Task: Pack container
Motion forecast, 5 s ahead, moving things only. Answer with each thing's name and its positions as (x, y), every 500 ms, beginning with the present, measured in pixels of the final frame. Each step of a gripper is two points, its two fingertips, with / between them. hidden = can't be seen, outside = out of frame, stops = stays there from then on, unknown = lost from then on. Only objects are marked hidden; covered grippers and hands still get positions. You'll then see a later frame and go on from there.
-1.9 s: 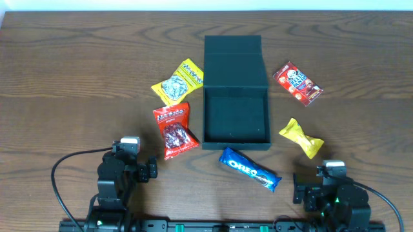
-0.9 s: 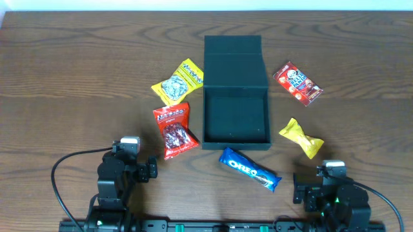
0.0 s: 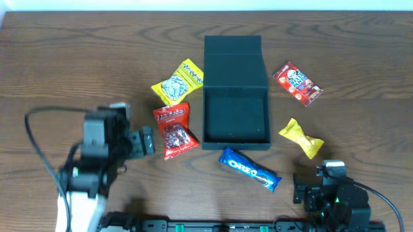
robot's left gripper: (119, 137)/(151, 132) (147, 105)/(180, 107) (148, 65)/(175, 81) (165, 67)/(188, 81) (166, 73)/(188, 87) (168, 77)/(189, 92) (168, 79)/(190, 94) (171, 81)/(187, 92) (173, 82)/(185, 91) (174, 84)/(183, 90) (175, 85)/(182, 90)

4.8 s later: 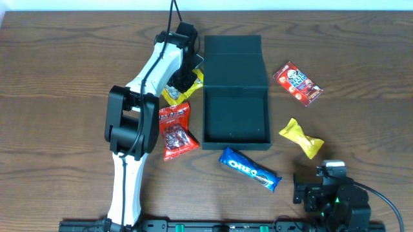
yellow candy bag: (181, 84) (182, 83) (182, 83) (190, 83) (210, 85) (220, 99) (224, 110) (223, 112) (221, 113) (222, 116) (222, 118)
robot's left gripper: (175, 84)/(183, 90) (176, 85)/(182, 89) (177, 85)/(180, 87) (174, 74)/(178, 75) (193, 76)/(197, 77) (219, 108)/(223, 108) (220, 115)/(224, 115) (218, 115)/(222, 114) (218, 114)/(221, 114) (214, 115)/(226, 113) (186, 101)/(220, 98)

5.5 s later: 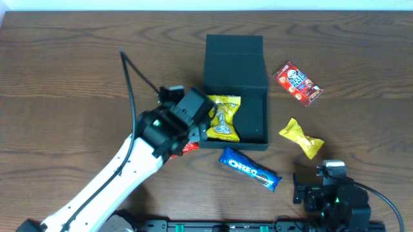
robot's left gripper: (161, 127)/(195, 123) (147, 135)/(177, 126) (157, 138)/(185, 132) (160, 136)/(188, 131) (160, 137)/(189, 131) (163, 135)/(186, 131) (167, 135)/(183, 132) (169, 134)/(182, 132) (170, 134)/(180, 132) (172, 133)/(179, 132) (173, 132)/(178, 131)

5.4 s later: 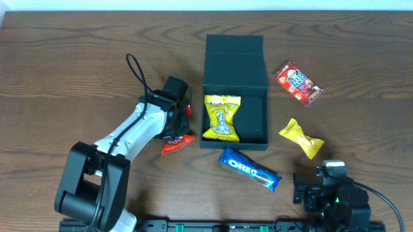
red candy bag: (176, 127) (185, 111) (219, 106) (246, 111) (250, 112) (250, 114) (250, 115) (248, 115) (245, 115) stops
robot's left gripper: (173, 132)/(178, 131) (175, 117)/(179, 116) (224, 106)/(228, 107) (245, 110)/(249, 111) (246, 113)/(250, 113) (244, 116)/(250, 116) (236, 115)/(257, 116) (229, 103)/(258, 106) (223, 109)/(250, 113) (222, 105)/(251, 109) (215, 93)/(247, 99)

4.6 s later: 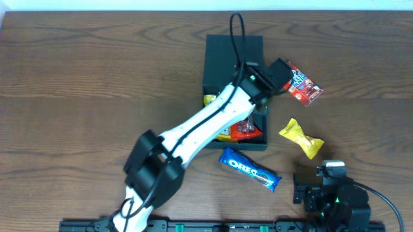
robot's left gripper: (222, 99)/(252, 103) (211, 98)/(242, 105) (185, 97)/(217, 108) (147, 123)/(179, 135) (134, 155)/(164, 163) (121, 164)/(152, 164) (116, 170)/(147, 168) (116, 170)/(146, 168) (115, 166)/(146, 164) stops

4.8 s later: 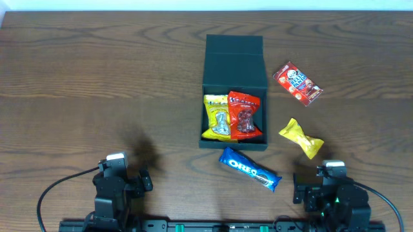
robot's right gripper: (295, 174)/(329, 173) (295, 174)/(329, 173) (295, 174)/(329, 173) (295, 174)/(329, 173) (304, 166)/(340, 166) (321, 116)/(364, 117) (306, 131)/(345, 128) (312, 108)/(345, 97) (304, 89)/(327, 71) (298, 84)/(319, 66) (286, 90)/(303, 72)

